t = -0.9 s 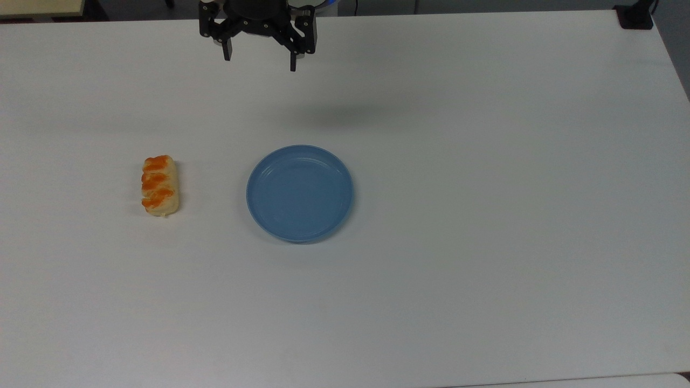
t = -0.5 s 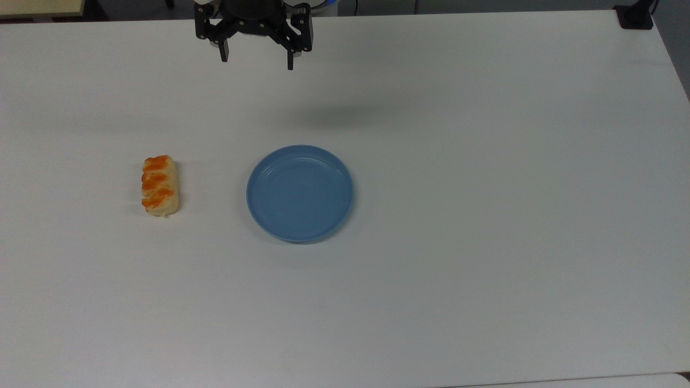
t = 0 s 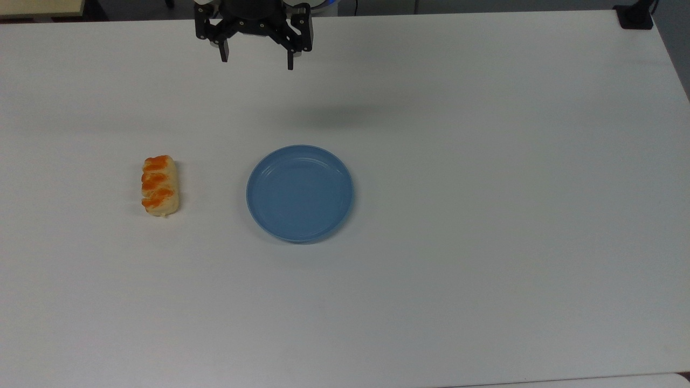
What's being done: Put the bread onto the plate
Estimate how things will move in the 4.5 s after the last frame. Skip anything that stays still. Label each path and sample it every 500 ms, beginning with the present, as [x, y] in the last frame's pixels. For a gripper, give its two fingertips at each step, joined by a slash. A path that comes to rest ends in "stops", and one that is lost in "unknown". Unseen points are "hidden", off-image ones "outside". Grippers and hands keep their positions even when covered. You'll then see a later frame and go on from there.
golden bread roll: [161, 185] [161, 185] [161, 185] [161, 185] [160, 188] [152, 194] [194, 184] [275, 186] [301, 193] [300, 194]
gripper: [228, 57]/[287, 64] [200, 61]/[260, 63] [115, 99]/[170, 104] [119, 165]/[167, 169] [124, 179]/[170, 183] [145, 186]/[158, 187] [173, 177]/[184, 177] [270, 177]/[281, 177] [289, 183]/[307, 183] [270, 184]/[318, 185]

